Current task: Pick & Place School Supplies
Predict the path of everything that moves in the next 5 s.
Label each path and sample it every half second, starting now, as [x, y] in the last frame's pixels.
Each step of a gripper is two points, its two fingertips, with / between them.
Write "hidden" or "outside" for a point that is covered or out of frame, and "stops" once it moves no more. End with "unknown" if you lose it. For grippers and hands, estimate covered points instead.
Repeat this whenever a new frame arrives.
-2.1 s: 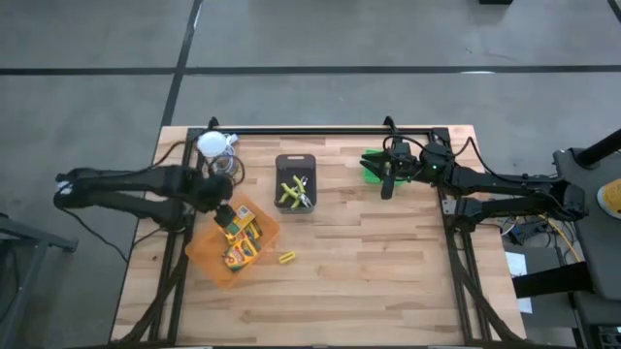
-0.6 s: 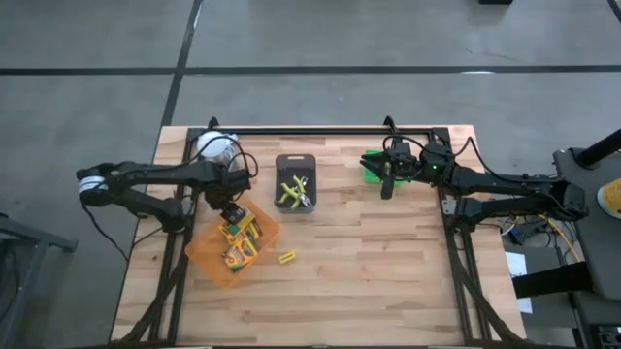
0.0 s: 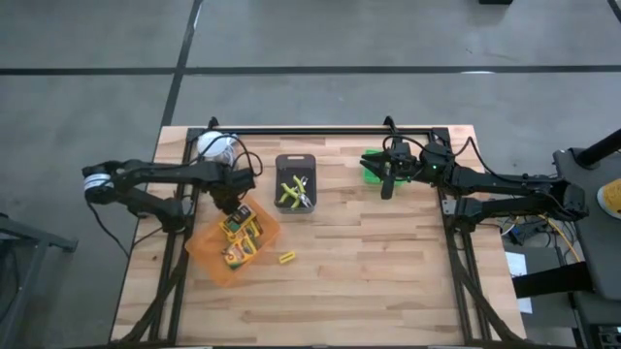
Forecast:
orange plastic bin with crayon boxes: [232, 239] [247, 228] [258, 221] [271, 212] [279, 208] stops
dark gray bin with pliers: [296, 183] [299, 181] [305, 179] [316, 173] [323, 169] stops
robot's left gripper: [231, 209]/[231, 209] [247, 196]/[247, 197] [255, 193]/[255, 194] [275, 184]/[275, 185] [285, 179]/[285, 180] [276, 179]/[276, 180] [274, 172]/[277, 175] [273, 161]/[280, 169] [275, 187]/[283, 193] [275, 211]/[282, 218] [285, 224]/[291, 233]

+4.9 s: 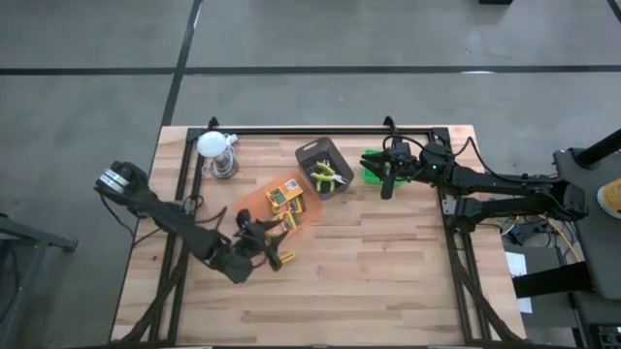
small yellow clip: [286, 258] [286, 258] [286, 258] [286, 258] [286, 256] [286, 255] [286, 255] [289, 256] [294, 253] [297, 244] [300, 236]
robot's left gripper: [283, 220]/[289, 229] [288, 243]/[294, 251] [290, 251]/[295, 259] [284, 257]/[290, 265] [280, 253]/[286, 260] [280, 254]/[285, 260] [280, 256]/[284, 260] [284, 256]/[288, 260] [293, 251]/[297, 256] [295, 242]/[299, 247] [297, 258]/[300, 263]

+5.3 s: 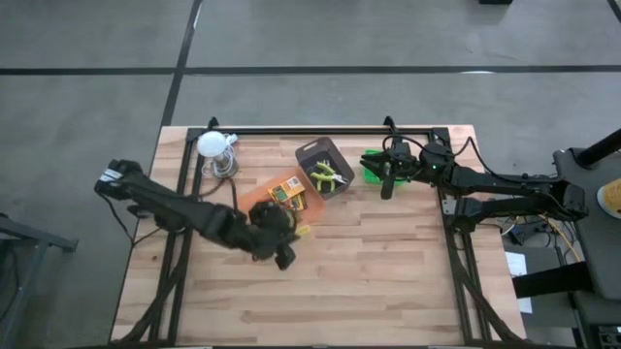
small yellow clip: [302, 231] [308, 208] [309, 200] [309, 196] [308, 200] [309, 205] [308, 201] [308, 202] [309, 205] [310, 197] [310, 196]
robot's left gripper: [296, 231]/[299, 237] [302, 202]/[304, 208] [301, 197]/[304, 203] [301, 194]/[304, 199] [301, 196]/[304, 202] [301, 202]/[304, 207] [301, 198]/[304, 204] [301, 199]/[304, 204] [301, 201]/[304, 207] [302, 194]/[305, 200] [306, 192]/[308, 198]
robot's right gripper: [360, 161]/[361, 157] [360, 161]/[361, 157] [360, 159]/[361, 155] [359, 165]/[359, 163] [353, 198]/[353, 199] [330, 193]/[330, 194] [316, 197]/[316, 198] [315, 198]/[316, 199] [315, 191]/[315, 192] stops

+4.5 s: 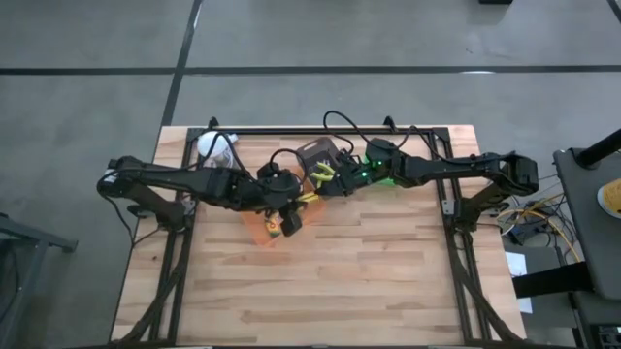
small yellow clip: [310, 197] [310, 196] [311, 196] [312, 196] [312, 197] [312, 198] [312, 198] [313, 196] [317, 188] [334, 174] [367, 158]
robot's left gripper: [302, 194]/[305, 200] [306, 192]/[308, 198] [306, 192]/[309, 198] [306, 192]/[309, 198] [306, 190]/[310, 198] [304, 185]/[309, 197] [302, 181]/[310, 196] [301, 180]/[309, 196] [297, 181]/[305, 197] stops
robot's right gripper: [315, 192]/[315, 193] [315, 193]/[315, 194] [315, 193]/[315, 194] [316, 194]/[316, 194] [316, 195]/[316, 195] [316, 195]/[316, 195] [316, 195]/[316, 195] [316, 194]/[316, 194] [319, 184]/[319, 185] [333, 173]/[334, 173] [371, 156]/[373, 156]

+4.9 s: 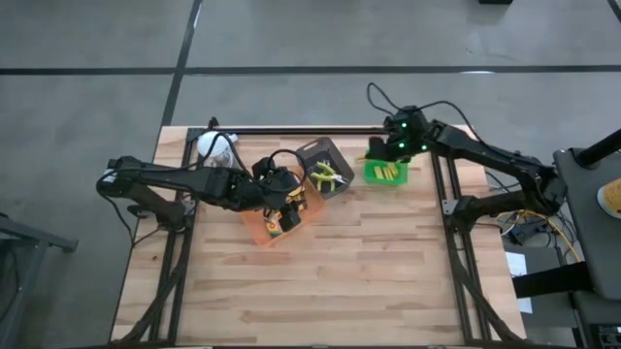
small yellow clip: [365, 158] [373, 160] [382, 163] [386, 167] stops
robot's right gripper: [364, 158]/[366, 159] [380, 155]/[382, 155] [387, 165]/[389, 165] [387, 170]/[390, 170] [387, 168]/[393, 167] [385, 168]/[394, 166] [384, 168]/[395, 166] [385, 165]/[395, 164] [379, 164]/[388, 162] [386, 146]/[389, 142] [401, 184]/[393, 171]

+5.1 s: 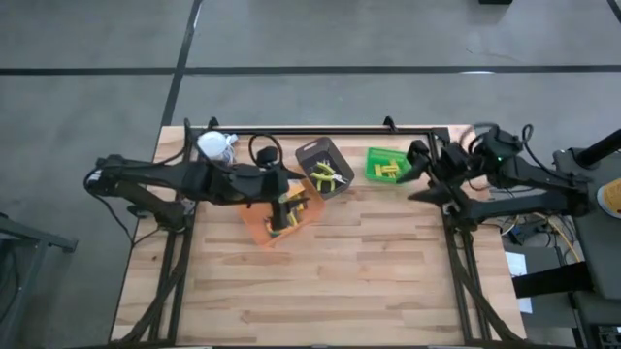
robot's left gripper: [304, 175]/[308, 195] [302, 176]/[307, 195] [289, 184]/[292, 203] [264, 189]/[267, 205] [257, 196]/[259, 210] [254, 200]/[257, 213] stops
robot's right gripper: [407, 194]/[396, 180] [400, 210]/[389, 195] [401, 226]/[388, 211] [411, 216]/[401, 202] [422, 211]/[413, 198] [421, 212]/[412, 200] [418, 213]/[410, 201] [408, 217]/[401, 206] stops

